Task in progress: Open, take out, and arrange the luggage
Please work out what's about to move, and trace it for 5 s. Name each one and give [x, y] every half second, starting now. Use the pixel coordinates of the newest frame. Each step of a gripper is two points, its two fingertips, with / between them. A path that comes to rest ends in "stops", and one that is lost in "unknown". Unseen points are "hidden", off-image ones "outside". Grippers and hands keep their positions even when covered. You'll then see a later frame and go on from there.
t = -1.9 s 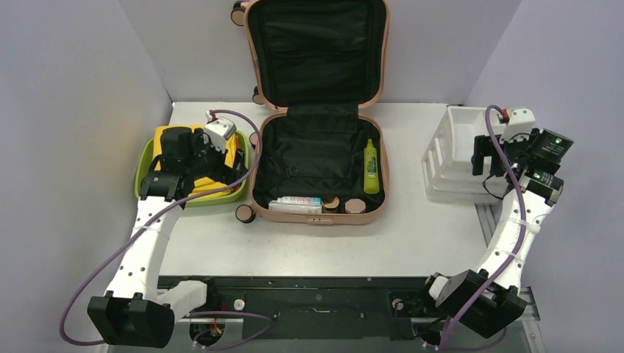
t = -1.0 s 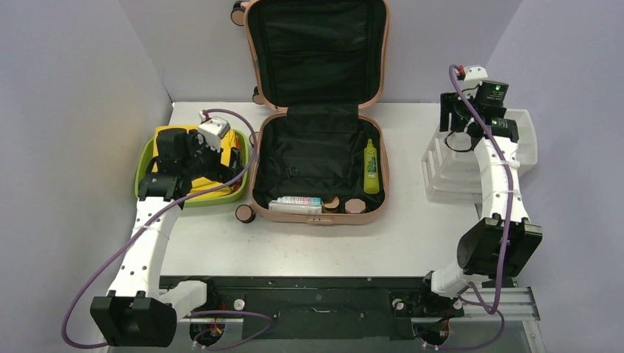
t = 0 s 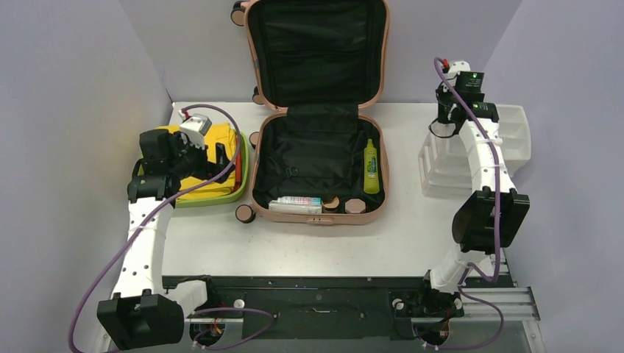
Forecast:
white drawer organizer: [471, 150] [445, 133] [439, 131] [438, 130] [438, 128] [438, 127] [438, 127] stops
robot's left gripper: [208, 156]/[234, 165] [205, 157]/[232, 165] [204, 158]/[230, 164] [207, 157]/[232, 164] [207, 158]/[232, 165] [206, 158]/[232, 165] [226, 144]/[251, 155] [300, 109]/[319, 124] [304, 126]/[321, 138] [305, 128]/[322, 140] [309, 131]/[326, 143]
robot's right gripper: [440, 115]/[444, 115] [411, 101]/[414, 100] [395, 90]/[410, 89] [437, 141]/[453, 131] [445, 149]/[455, 140] [441, 148]/[450, 139] [437, 160]/[443, 152] [440, 153]/[446, 146] [443, 142]/[448, 135] [440, 141]/[445, 134] [436, 156]/[442, 149]

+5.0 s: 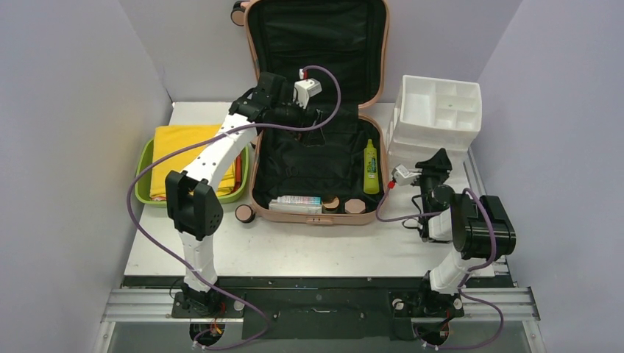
robot's left gripper: [309, 130]/[326, 143] [332, 123]/[348, 139] [367, 109]/[383, 120] [394, 115]/[406, 121] [414, 126]/[423, 135] [411, 105]/[417, 122] [394, 96]/[391, 127] [410, 99]/[402, 117] [401, 93]/[395, 126] [412, 145]/[405, 178] [371, 145]/[375, 176]
robot's right gripper: [437, 155]/[442, 148] [438, 169]/[450, 160] [439, 167]/[463, 160] [444, 168]/[464, 173] [461, 147]/[477, 157] [474, 149]/[491, 162] [453, 143]/[463, 158] [447, 141]/[457, 156] [449, 148]/[461, 163] [451, 152]/[468, 164] [430, 101]/[456, 99]

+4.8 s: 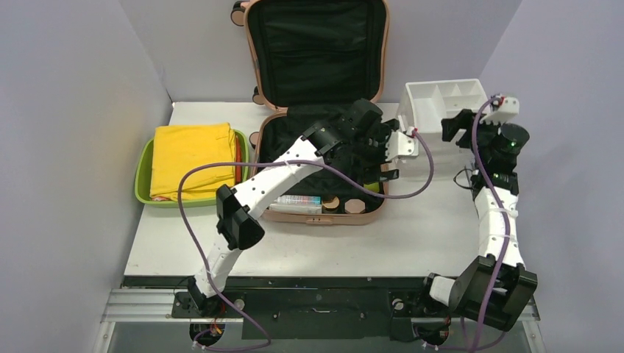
white drawer organizer: [440, 127] [440, 127] [440, 127] [440, 127] [440, 127] [440, 127] [440, 127] [440, 127] [445, 136] [438, 149] [435, 151]
robot's left gripper: [389, 147]/[389, 179] [319, 147]/[331, 169] [287, 131]/[306, 151] [274, 142]/[289, 152] [267, 159]/[271, 162] [250, 154]/[254, 156] [267, 116]/[291, 131] [282, 128]/[304, 142] [284, 128]/[306, 142] [299, 113]/[320, 129] [335, 113]/[349, 133]
robot's right gripper: [443, 121]/[467, 123] [400, 110]/[422, 108] [398, 109]/[423, 102] [399, 120]/[425, 112] [401, 121]/[428, 112] [401, 123]/[428, 113] [408, 119]/[436, 106] [420, 133]/[437, 115] [416, 139]/[418, 136] [410, 156]/[410, 153] [409, 170]/[410, 146]

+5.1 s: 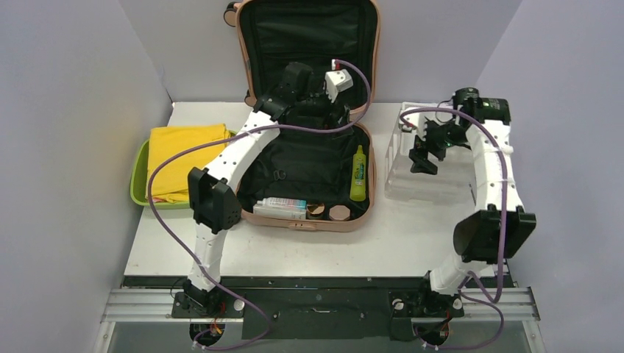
white drawer organizer: [435, 151] [435, 151] [435, 151] [435, 150] [438, 146] [444, 145] [451, 146] stops
robot's left gripper: [340, 111]/[353, 131] [380, 100]/[383, 128] [400, 97]/[395, 129] [407, 111]/[399, 131] [409, 117]/[407, 120] [413, 120]/[412, 122] [422, 126]/[421, 128] stops
robot's right gripper: [411, 170]/[414, 145] [443, 188]/[475, 175] [480, 181]/[515, 186] [485, 173]/[519, 179] [487, 162]/[521, 168] [490, 152]/[523, 157] [465, 163]/[497, 165] [440, 181]/[466, 173] [453, 183]/[475, 160] [456, 182]/[469, 157] [458, 168]/[470, 145]

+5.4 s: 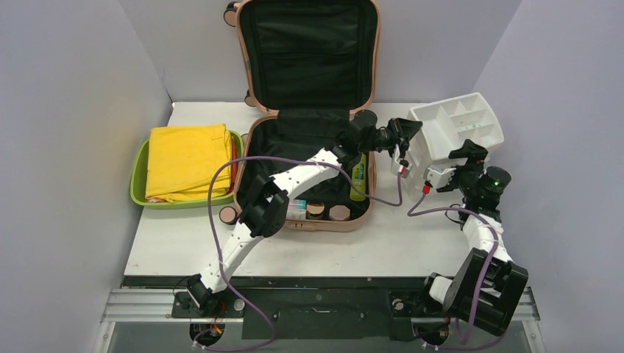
white drawer organizer: [452, 145] [451, 143] [453, 146] [455, 149] [455, 152] [447, 147] [440, 143] [440, 143] [439, 143] [432, 141] [428, 139]
robot's left gripper: [422, 126]/[421, 128] [420, 124]/[420, 126] [423, 125]/[422, 127] [422, 124]/[422, 126] [426, 127]/[425, 129] [421, 121]/[420, 123] [402, 94]/[397, 118] [371, 113]/[373, 143] [385, 138]/[387, 164] [390, 153]/[391, 175] [389, 150]/[390, 170]
robot's right gripper: [455, 163]/[465, 140] [457, 159]/[464, 144] [460, 167]/[468, 152] [458, 172]/[482, 152] [456, 162]/[491, 155] [457, 164]/[487, 165] [464, 168]/[493, 163] [466, 187]/[485, 174] [467, 179]/[485, 159] [462, 182]/[473, 158] [443, 201]/[448, 176]

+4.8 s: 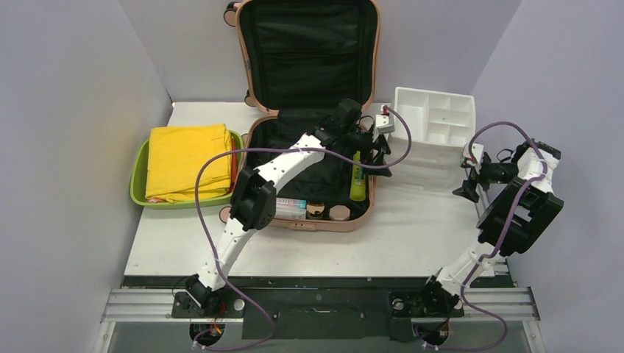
robot's left gripper: [391, 153]/[392, 174] [383, 145]/[385, 165] [373, 116]/[377, 139] [379, 127]/[380, 148] [383, 126]/[383, 147] [385, 134]/[384, 153] [380, 146]/[380, 162] [384, 140]/[383, 156] [384, 141]/[383, 155] [381, 144]/[380, 158] [381, 147]/[379, 161]
robot's right gripper: [452, 191]/[459, 166] [443, 203]/[450, 179] [448, 196]/[462, 173] [454, 185]/[469, 162] [449, 178]/[461, 153] [445, 185]/[457, 161] [444, 186]/[457, 162] [450, 180]/[464, 156] [446, 179]/[458, 154] [443, 186]/[457, 161] [446, 184]/[460, 159]

